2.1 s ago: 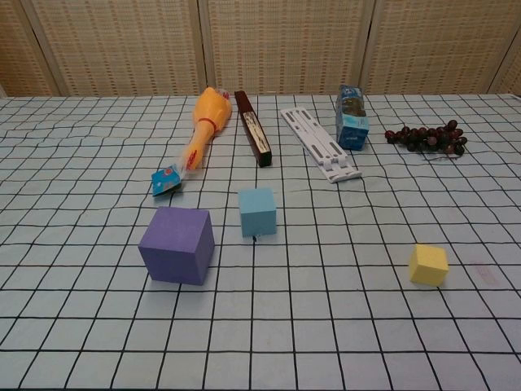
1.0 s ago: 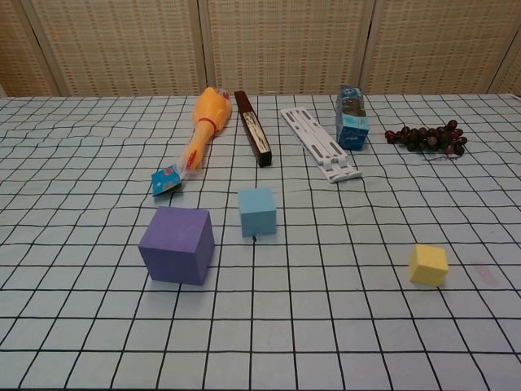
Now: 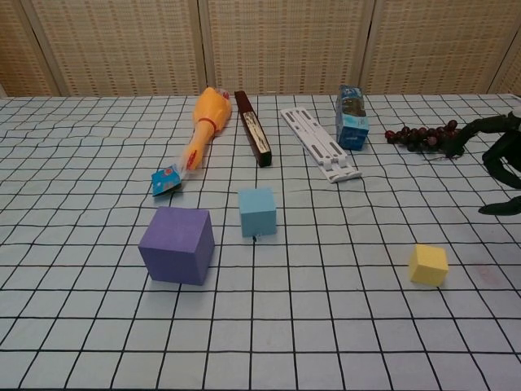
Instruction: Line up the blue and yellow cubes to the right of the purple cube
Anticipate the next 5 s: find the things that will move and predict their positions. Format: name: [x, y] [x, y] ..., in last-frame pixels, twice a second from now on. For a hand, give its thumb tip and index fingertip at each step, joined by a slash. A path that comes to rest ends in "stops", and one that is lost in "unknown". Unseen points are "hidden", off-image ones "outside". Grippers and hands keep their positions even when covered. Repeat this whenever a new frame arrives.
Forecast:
black and silver robot hand: [479, 211]/[448, 156] [409, 210]/[383, 164] [363, 213]/[345, 175] [325, 221]/[311, 189] [308, 224]/[298, 195] [293, 226]/[288, 201] [282, 229]/[282, 207] [276, 229]/[283, 208] [274, 227]/[283, 204] [268, 222]/[262, 190] [262, 225]/[258, 189]

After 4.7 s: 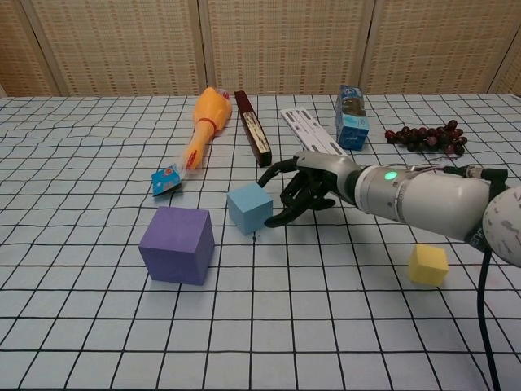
purple cube: [177, 245] [177, 245] [177, 245] [177, 245] [177, 245] [175, 246] [172, 247] [168, 249] stops
light blue cube: [250, 209] [251, 213] [252, 215] [257, 223] [247, 240] [236, 246] [229, 251] stops
black and silver robot hand: [266, 223]/[258, 187] [259, 226]/[257, 191] [259, 226]/[260, 192] [265, 235]/[265, 198] [252, 251]/[256, 215] [242, 257]/[246, 221] [235, 262]/[239, 226] [236, 265]/[233, 227] [252, 247]/[243, 221] [268, 224]/[256, 223] [271, 220]/[251, 235]

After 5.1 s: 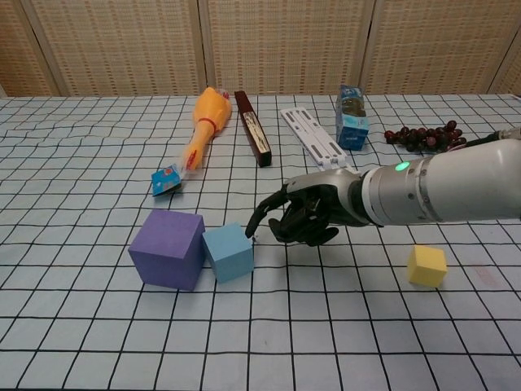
light blue cube: [229, 253] [221, 255] [215, 257] [207, 257] stops
black and silver robot hand: [270, 221]/[248, 236] [265, 228]/[243, 244] [261, 237]/[238, 253] [254, 239]/[230, 254] [300, 222]/[280, 202] [447, 267]/[393, 209] [465, 276]/[423, 228] [450, 281]/[416, 240] [446, 283]/[419, 244] [444, 282]/[422, 247] [441, 276]/[424, 247]

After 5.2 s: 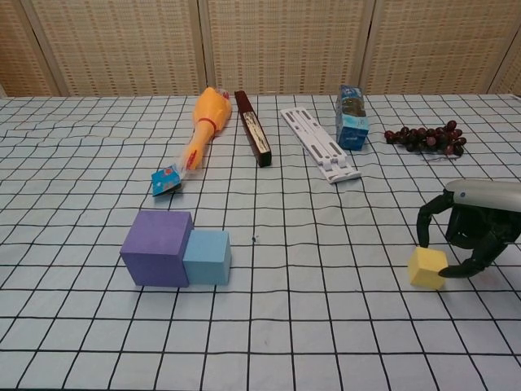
yellow cube: [427, 268] [408, 257] [343, 248] [306, 251] [282, 258] [269, 264] [267, 265] stops
black and silver robot hand: [440, 274]/[424, 248] [420, 261]/[407, 238] [353, 250]/[343, 228] [315, 252]/[305, 231] [290, 258]/[282, 237] [275, 264]/[268, 243] [270, 262]/[266, 244] [279, 256]/[266, 232] [291, 248]/[276, 226] [296, 254]/[286, 248] [295, 275]/[286, 271]

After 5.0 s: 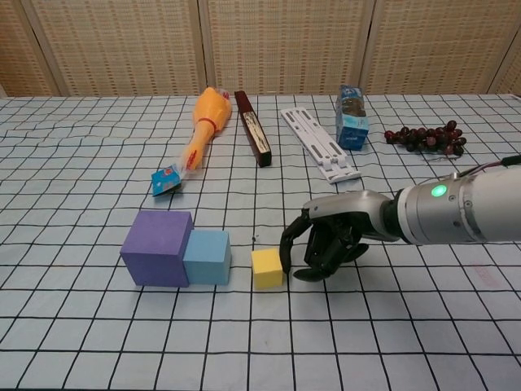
yellow cube: [267, 268] [256, 269] [255, 270] [253, 270] [250, 269] [245, 266] [241, 265] stops
black and silver robot hand: [295, 275]/[286, 271] [284, 282]/[275, 279] [285, 285]/[274, 281] [284, 290]/[273, 286] [282, 295]/[268, 291] [279, 293]/[261, 287] [275, 290]/[258, 285] [273, 290]/[256, 284] [318, 265]/[302, 255] [430, 198]/[417, 177] outside

